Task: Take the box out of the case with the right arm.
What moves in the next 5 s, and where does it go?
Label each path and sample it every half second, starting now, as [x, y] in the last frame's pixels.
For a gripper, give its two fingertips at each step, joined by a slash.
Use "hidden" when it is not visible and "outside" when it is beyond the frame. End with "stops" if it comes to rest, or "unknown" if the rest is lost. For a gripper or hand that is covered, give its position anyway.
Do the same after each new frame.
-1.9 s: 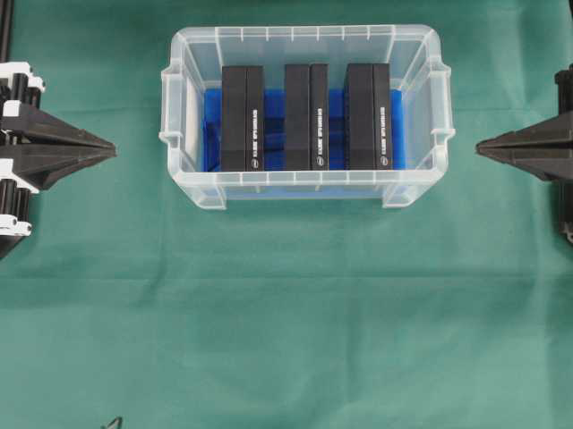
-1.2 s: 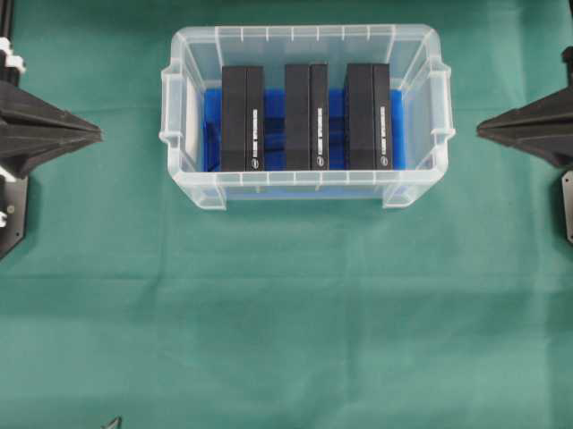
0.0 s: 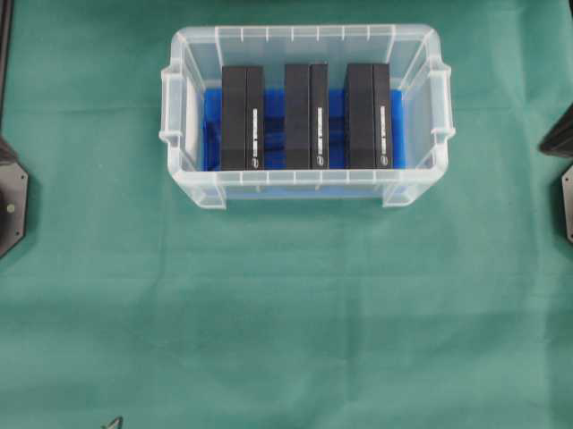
robot's left gripper: [11, 167]/[11, 173] outside outside outside outside outside outside outside outside outside outside
robot's right gripper: [543, 154]/[543, 152] outside outside outside [571, 95]/outside [566, 86]/[569, 86] [532, 86]/outside [534, 83]/outside [527, 80]/outside [429, 68]/[501, 69] [315, 72]/[386, 70]

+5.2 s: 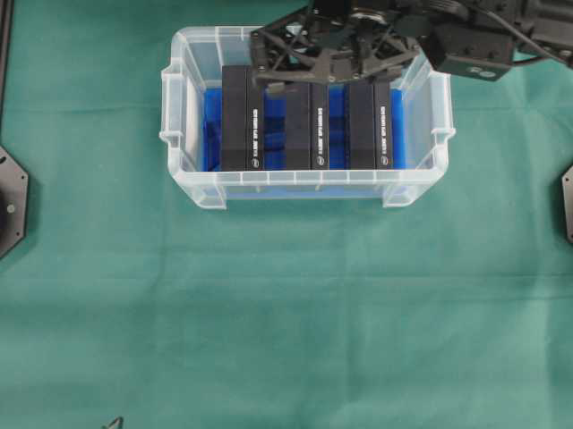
robot's right gripper: [285, 76]/[355, 74] [270, 78]/[340, 75] [266, 81]/[336, 77] [266, 81]/[336, 78] [266, 81]/[336, 78] [267, 81]/[336, 77] [268, 90]/[336, 85] [271, 100]/[334, 95] [275, 115]/[335, 109] [274, 124]/[333, 120] [273, 126]/[332, 125]

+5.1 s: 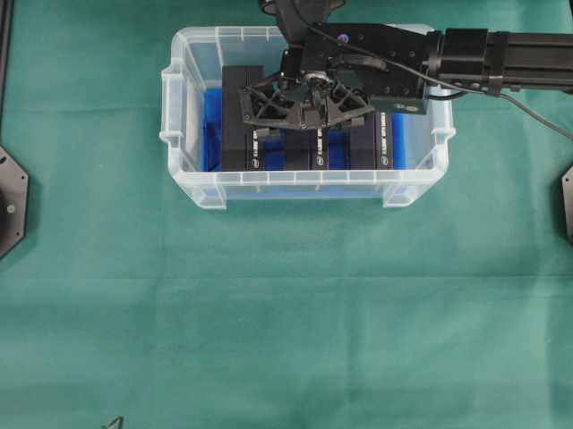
black RealSense box: [306, 123] [306, 123] [308, 114] [316, 73] [313, 67] [313, 66] [313, 66] [313, 66] [313, 66] [315, 105] [317, 144]
robot's right gripper: [274, 127]/[331, 126] [288, 131]/[331, 132] [286, 115]/[332, 115] [287, 51]/[341, 52] [282, 43]/[338, 45] [282, 42]/[339, 44] [282, 43]/[339, 44] [282, 43]/[338, 45] [282, 43]/[338, 45] [288, 45]/[344, 47] [289, 130]/[347, 133]

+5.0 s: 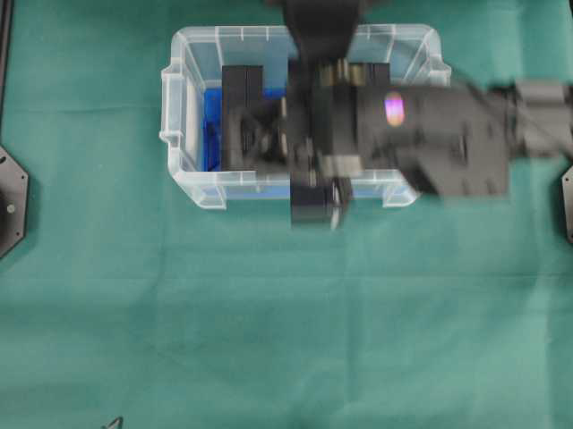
black RealSense box: [317, 145] [328, 220] [333, 270] [327, 280] [321, 290] [319, 294] stops
robot's right gripper: [290, 134]/[347, 137] [303, 265]/[364, 268] [298, 272]/[354, 275] [297, 288]/[343, 291] [303, 287]/[348, 290] [288, 285]/[349, 289] [304, 261]/[371, 267] [308, 247]/[379, 251] [401, 246]/[472, 247] [478, 232]/[547, 231] [489, 125]/[558, 121]

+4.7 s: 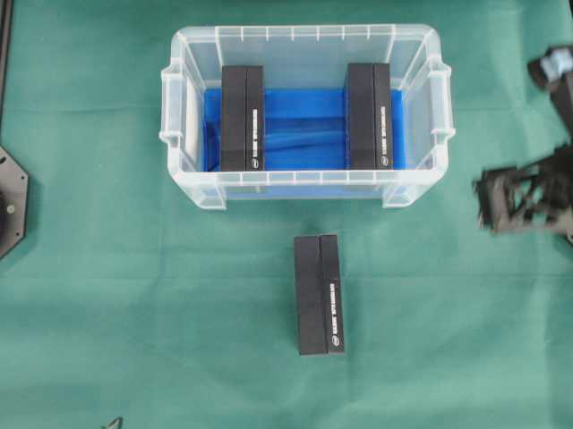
robot's right gripper: [484, 190]/[554, 185] [490, 97]/[558, 93] [488, 93]/[556, 89] [461, 95]/[528, 94] [326, 88]/[393, 85] [216, 90]/[284, 88] [203, 92]/[271, 90] stops

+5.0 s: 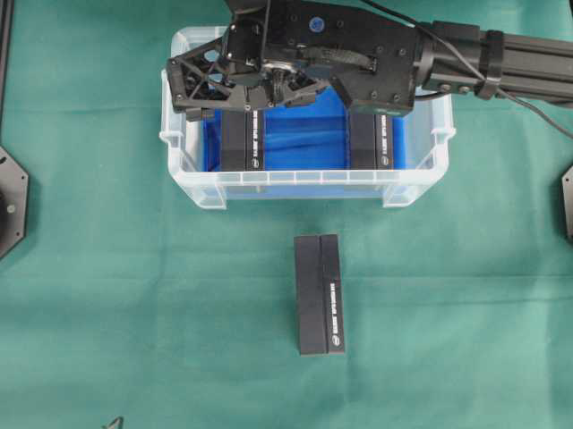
black RealSense box: [243, 124] [243, 124] [243, 124] [243, 124] [243, 124] [243, 124] [243, 124] [244, 125] [243, 122] [240, 106] [238, 87]
robot's right gripper: [199, 93]/[270, 91] [199, 95]/[270, 94] [200, 101]/[269, 98] [208, 110]/[274, 106] [213, 117]/[276, 115] [214, 120]/[275, 121] [212, 125]/[272, 127] [219, 131]/[265, 135] [216, 130]/[263, 133] [210, 104]/[259, 107] [205, 64]/[261, 69]

